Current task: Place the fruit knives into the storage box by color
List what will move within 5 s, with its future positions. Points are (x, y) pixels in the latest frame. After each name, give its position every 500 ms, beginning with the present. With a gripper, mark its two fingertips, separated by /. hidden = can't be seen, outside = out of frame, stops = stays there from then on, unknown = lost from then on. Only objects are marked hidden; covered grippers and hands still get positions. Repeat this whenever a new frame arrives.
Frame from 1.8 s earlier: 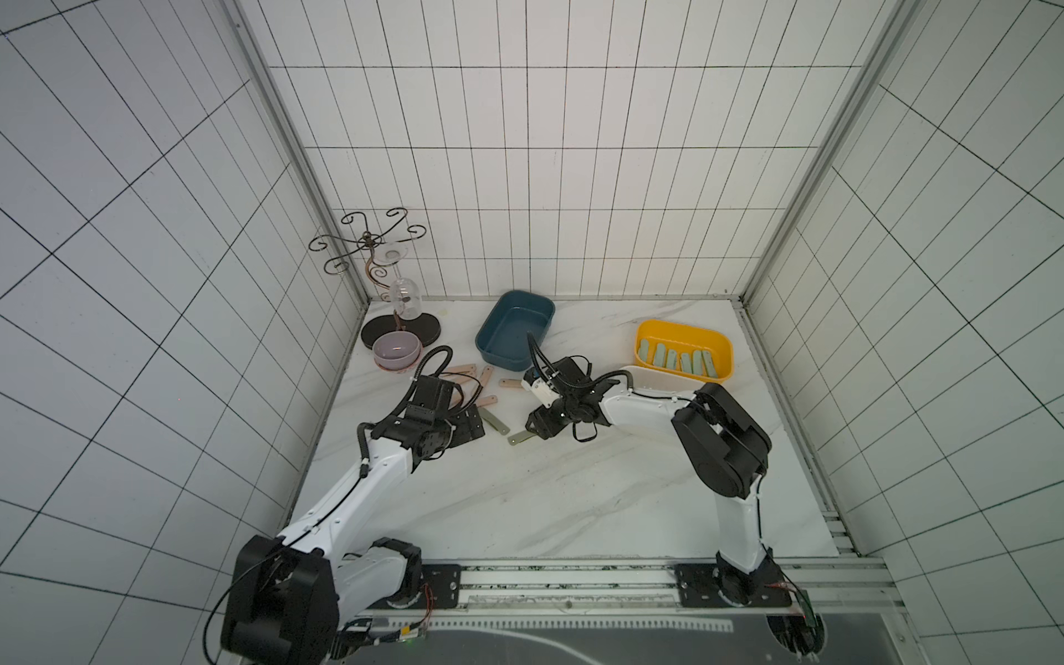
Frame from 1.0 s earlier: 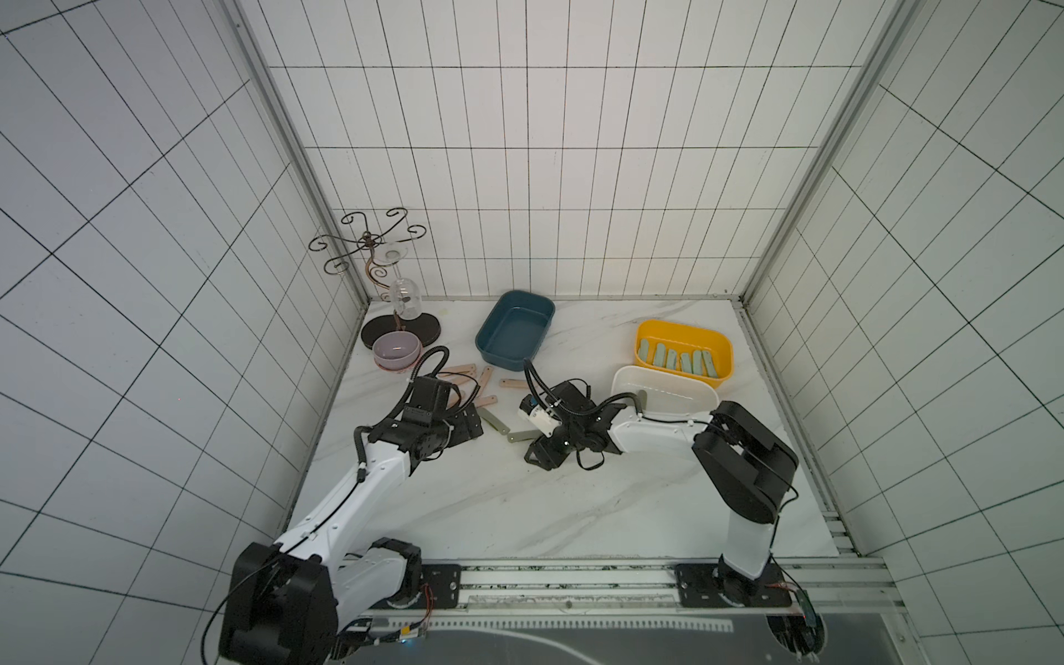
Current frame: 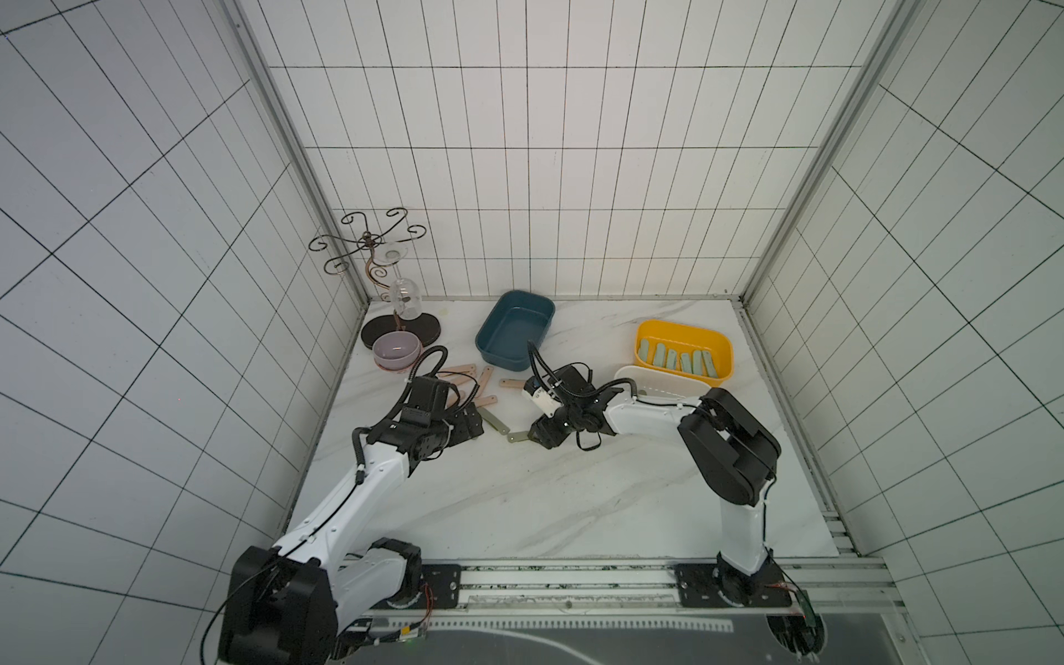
olive green fruit knife: (524, 436) (524, 441) (524, 441) (525, 441) (534, 432) (575, 388) (645, 388) (657, 397) (653, 406) stops
robot's left gripper: (443, 435)/(480, 419) (444, 434)/(481, 418) (445, 434)/(481, 418) (445, 435)/(482, 418) (446, 434)/(482, 418) (450, 432)/(486, 415) (468, 423)/(503, 409) (470, 421)/(505, 406) (470, 421)/(505, 406) (465, 416)/(501, 401) (417, 408)/(448, 383)
robot's right gripper: (529, 437)/(544, 423) (524, 452)/(535, 438) (526, 459)/(537, 446) (531, 454)/(539, 446) (534, 453)/(540, 448) (572, 409)/(579, 405) (652, 395)/(660, 396) (655, 409)/(663, 412) (650, 413)/(662, 417) (642, 394)/(660, 401) (544, 405)/(561, 398)

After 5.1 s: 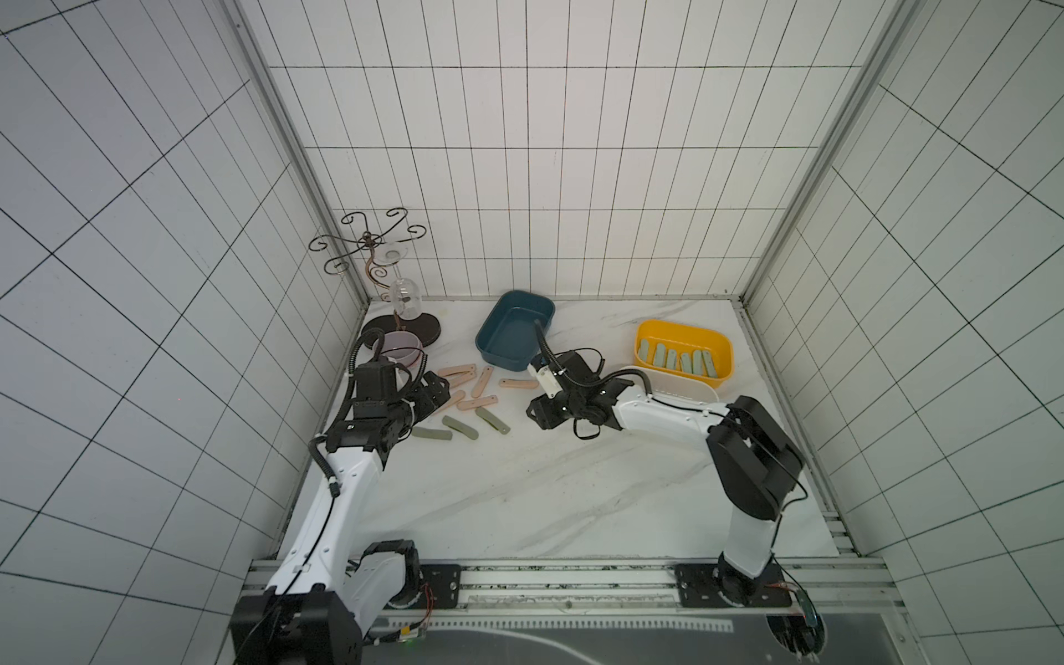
olive green fruit knife: (494, 421) (492, 421) (490, 421) (492, 419) (497, 417) (553, 405) (645, 378) (667, 388) (666, 402) (664, 409) (663, 411)
robot's left gripper: (417, 408)/(447, 383) (421, 410)/(451, 385) (422, 411)/(452, 386) (424, 411)/(453, 386) (426, 411)/(454, 386) (450, 410)/(480, 389) (485, 404)/(517, 388) (490, 405)/(523, 389) (490, 404)/(523, 388) (490, 403)/(522, 387) (458, 395)/(491, 376)
robot's right gripper: (528, 413)/(545, 404) (497, 437)/(512, 421) (496, 433)/(506, 420) (496, 432)/(502, 425) (505, 428)/(511, 422) (543, 410)/(549, 404) (645, 377)/(653, 377) (668, 401)/(676, 402) (664, 415)/(671, 417) (658, 418)/(677, 423) (637, 378)/(656, 381)

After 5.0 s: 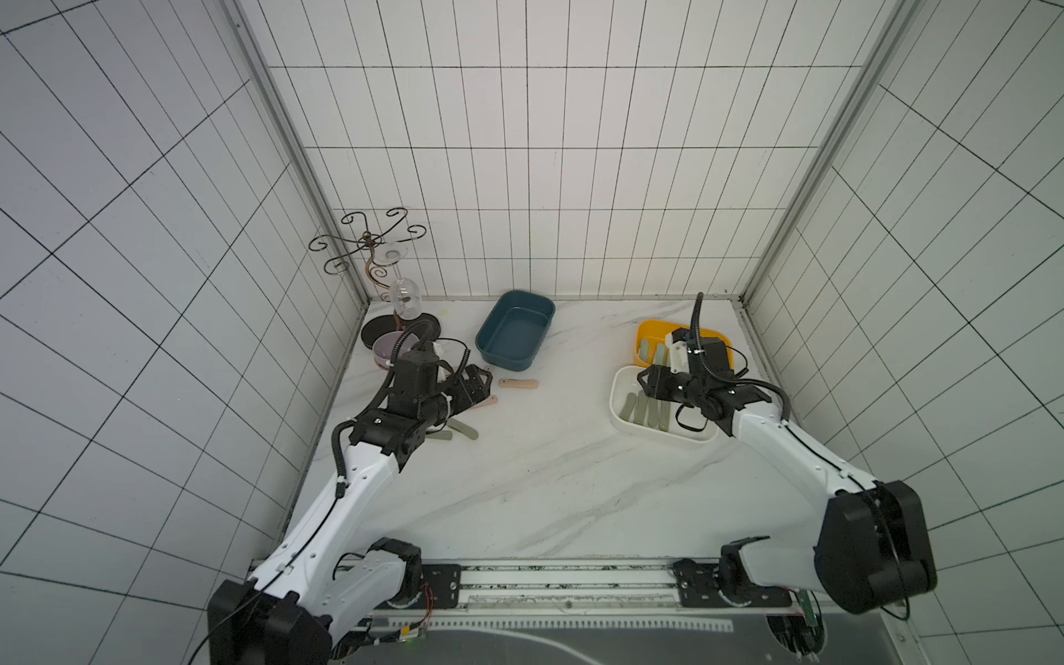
olive green fruit knife: (460, 427) (460, 427) (460, 427) (460, 427) (458, 428) (457, 430) (468, 426) (534, 399) (660, 378) (683, 389) (680, 408)
robot's left gripper: (458, 395)/(491, 376) (419, 409)/(448, 383) (404, 427)/(431, 396) (401, 428)/(425, 396) (404, 427)/(427, 395) (407, 426)/(430, 394) (411, 425)/(433, 393) (438, 416)/(464, 389) (484, 401)/(516, 385) stops
robot's right gripper: (637, 378)/(656, 381) (542, 419)/(559, 412) (477, 439)/(491, 424) (462, 440)/(475, 424) (458, 437)/(466, 426) (458, 436)/(464, 429) (469, 432)/(474, 425) (535, 405)/(541, 400) (656, 380)/(664, 382) (679, 408)/(686, 411) (675, 420)/(683, 423)

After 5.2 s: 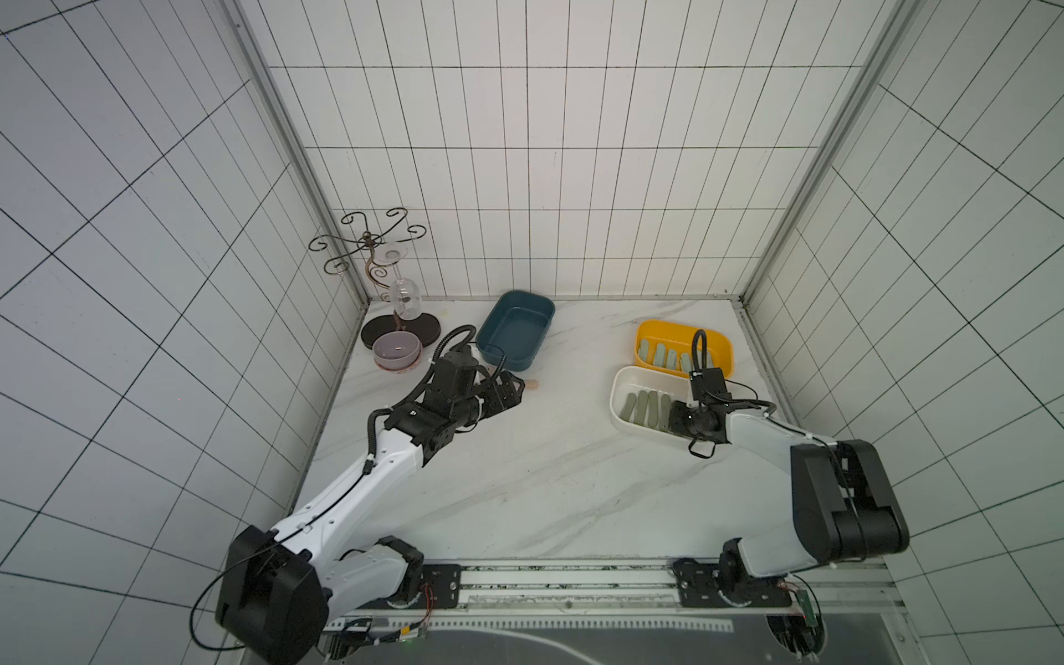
olive green fruit knife: hidden hidden hidden (432, 434) (431, 434) (431, 435) (432, 437) (432, 439) (460, 428) (488, 417) (515, 406)
robot's left gripper: (490, 400)/(523, 384) (488, 399)/(521, 383) (437, 393)/(467, 369) (389, 402)/(412, 369) (381, 396)/(401, 362) (377, 397)/(394, 361) (376, 396)/(393, 360) (379, 392)/(394, 357) (394, 383)/(412, 349) (422, 380)/(447, 353) (431, 395)/(460, 371)
robot's right gripper: (671, 420)/(686, 424) (668, 402)/(686, 408) (580, 390)/(597, 387) (507, 422)/(522, 410) (462, 453)/(472, 433) (440, 448)/(449, 429) (432, 444)/(438, 430) (436, 445)/(440, 436) (484, 433)/(489, 426) (549, 397)/(564, 388) (532, 419)/(550, 416)

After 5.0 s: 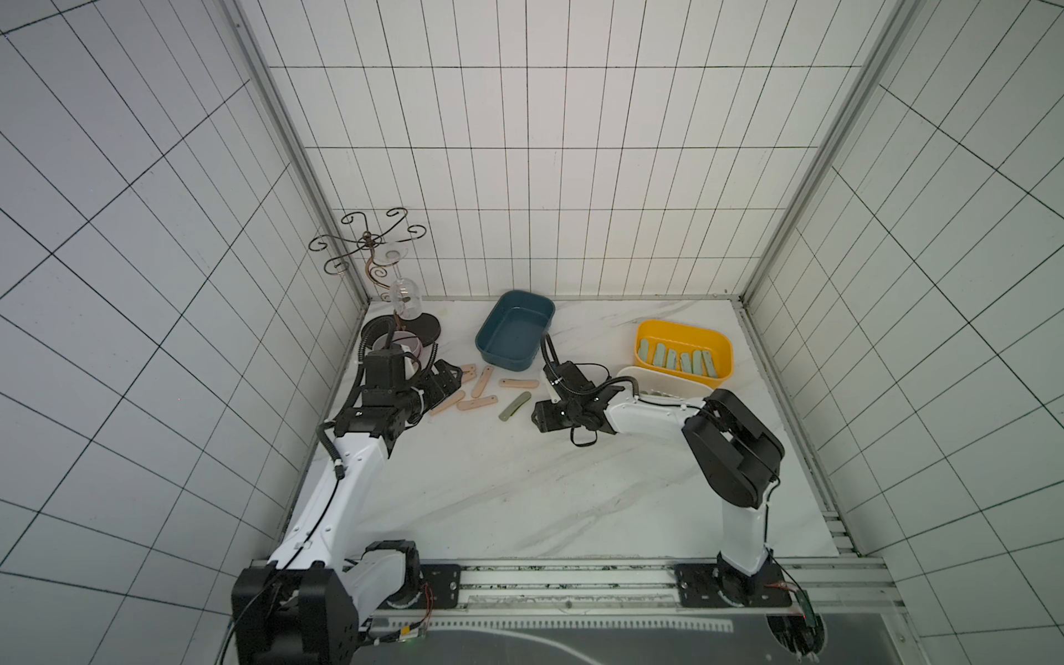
olive green fruit knife: (515, 406) (513, 406) hidden hidden hidden (524, 404) hidden hidden hidden (695, 422) (695, 424)
robot's left gripper: (431, 395)/(460, 371) (430, 398)/(460, 374) (430, 397)/(459, 373) (430, 398)/(459, 374) (430, 397)/(459, 373) (430, 396)/(459, 372) (448, 394)/(479, 374) (458, 390)/(489, 371) (459, 392)/(491, 374) (460, 390)/(491, 371) (472, 372)/(505, 355)
robot's right gripper: (532, 419)/(550, 416) (506, 406)/(525, 405) (495, 401)/(512, 397) (502, 404)/(514, 399) (504, 401)/(511, 398) (524, 403)/(531, 400) (616, 373)/(625, 373) (689, 384)/(698, 386) (692, 405)/(701, 406) (695, 415)/(709, 416) (683, 393)/(704, 397)

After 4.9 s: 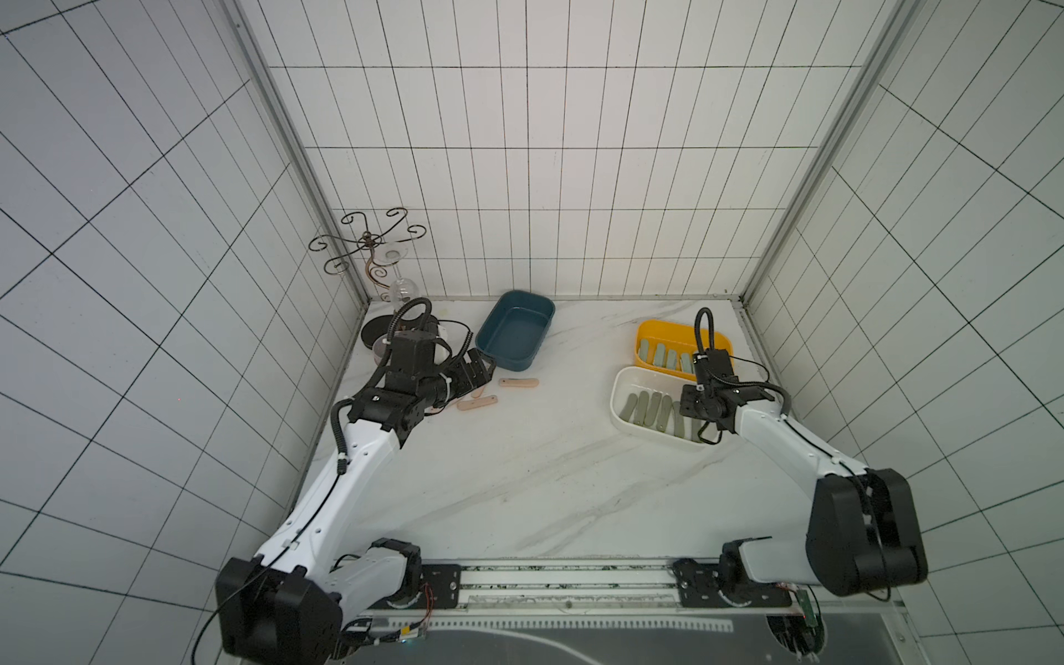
dark teal storage box: (515, 329) (515, 329) (515, 329) (515, 329) (515, 329) (516, 330) (520, 332) (541, 340) (562, 353) (567, 363) (565, 367)
robot's left gripper: (463, 381)/(495, 362) (519, 338)/(554, 329) (536, 322)/(569, 317) (553, 322)/(585, 317) (560, 328)/(592, 325) (529, 304)/(560, 297) (545, 318)/(575, 312) (569, 340)/(600, 339) (586, 378)/(616, 382) (582, 389)/(611, 393) (556, 390)/(585, 391)
robot's right gripper: (689, 402)/(709, 406) (660, 374)/(684, 383) (656, 363)/(691, 376) (655, 370)/(690, 384) (656, 368)/(690, 382) (654, 372)/(688, 386) stops

